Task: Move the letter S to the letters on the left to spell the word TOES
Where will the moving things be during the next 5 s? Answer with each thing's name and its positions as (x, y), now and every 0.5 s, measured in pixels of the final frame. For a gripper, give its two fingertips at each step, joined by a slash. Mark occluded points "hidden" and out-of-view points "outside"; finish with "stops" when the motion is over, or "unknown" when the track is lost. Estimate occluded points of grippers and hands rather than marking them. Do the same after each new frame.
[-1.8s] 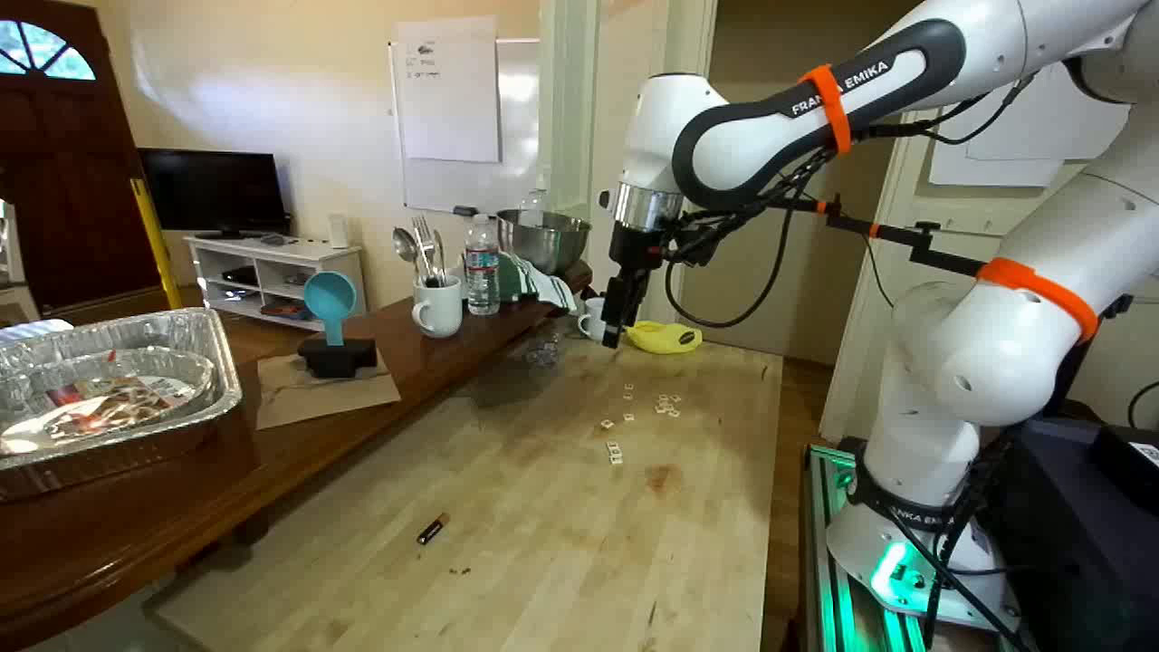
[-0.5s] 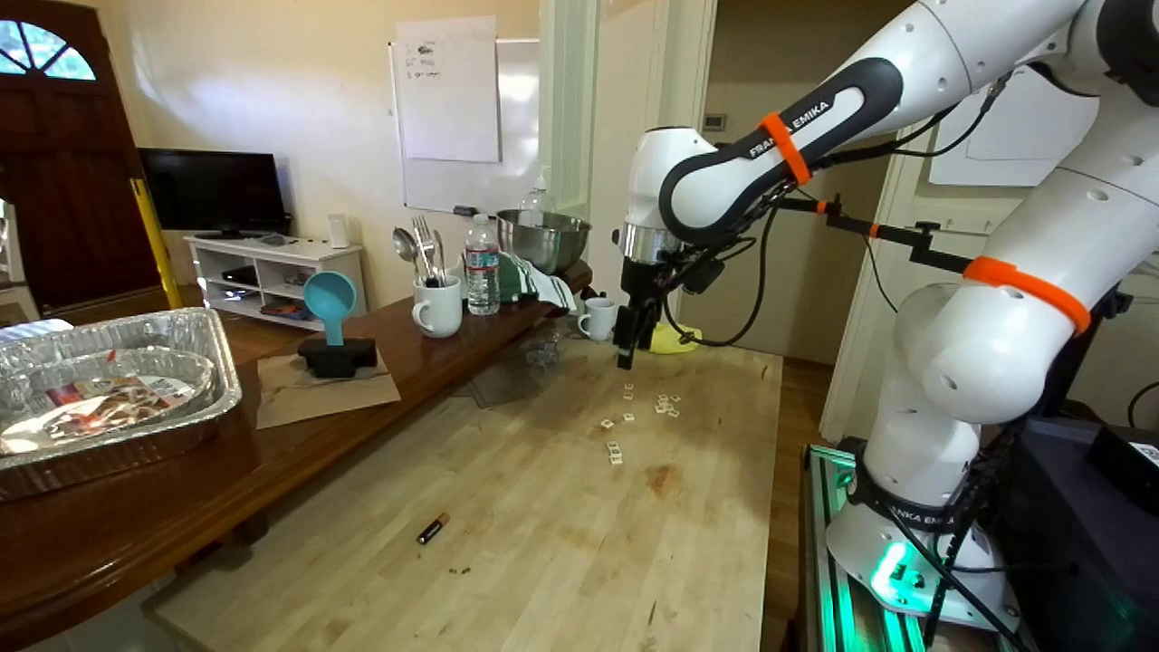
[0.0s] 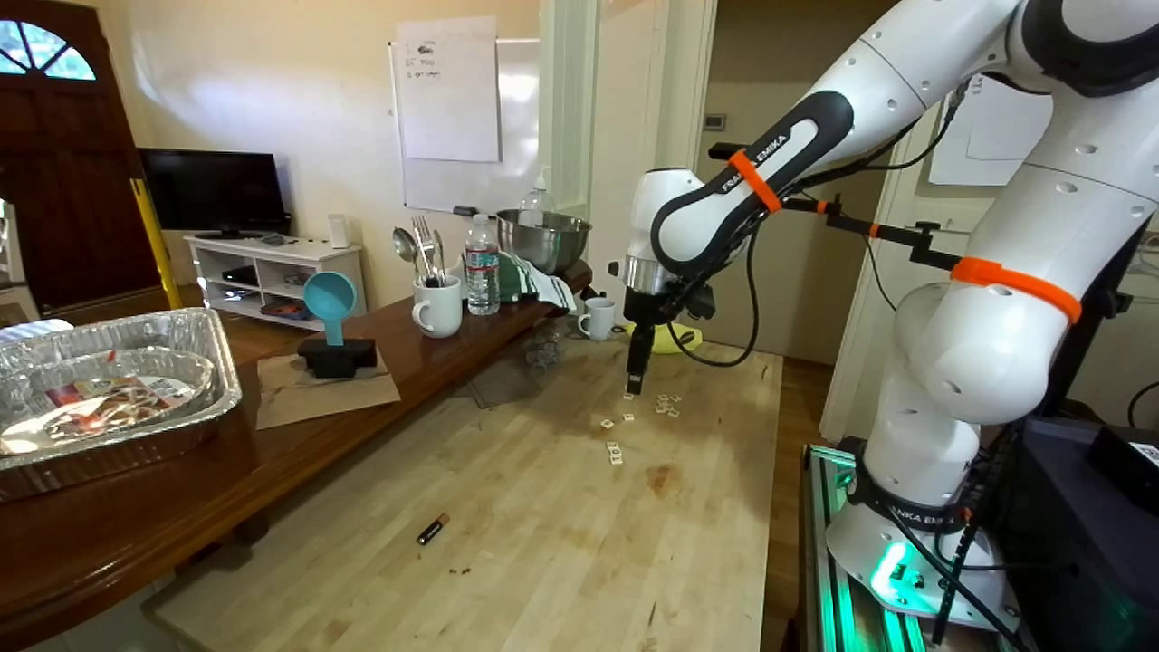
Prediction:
gripper: (640, 372)/(635, 393) (639, 370)/(634, 391) (632, 376)/(637, 397) (626, 396)/(632, 408) (617, 408)/(618, 409) (612, 410)/(612, 411) (610, 418)/(610, 419) stops

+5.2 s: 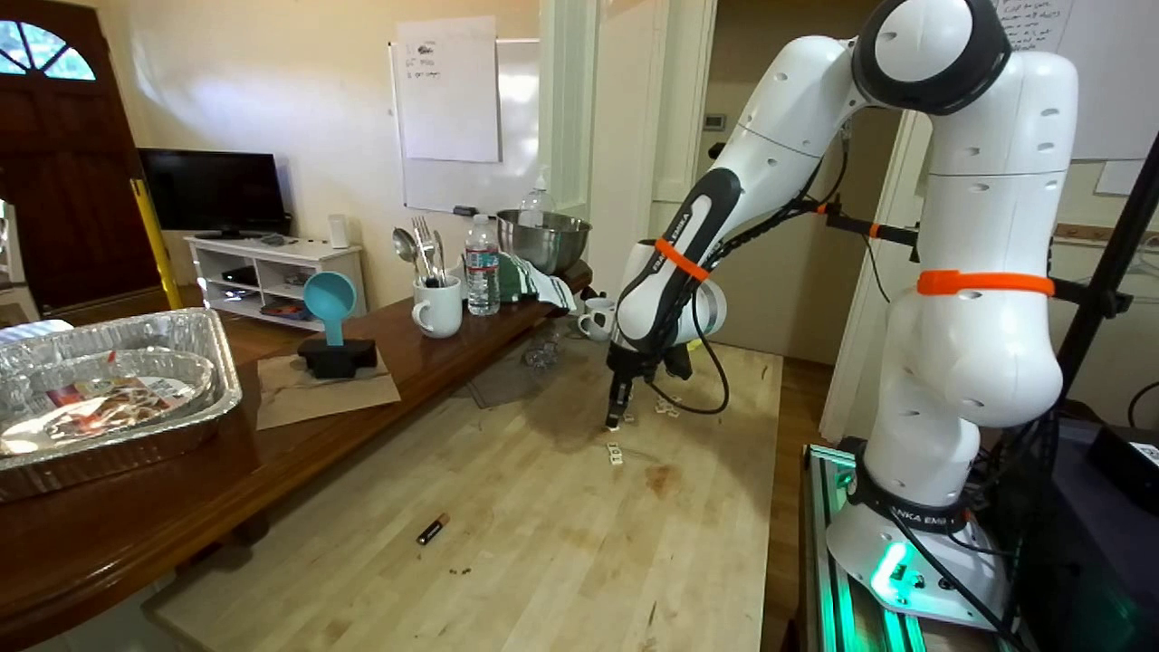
gripper: (611, 425)/(611, 425) (613, 431)/(613, 431) (611, 436)/(611, 437) (609, 440)/(609, 440) (608, 440)/(608, 441) (608, 441)/(608, 441) (605, 435)/(605, 436) (602, 426)/(602, 426) (610, 426)/(610, 426) (613, 413)/(618, 427) (613, 398)/(626, 422)

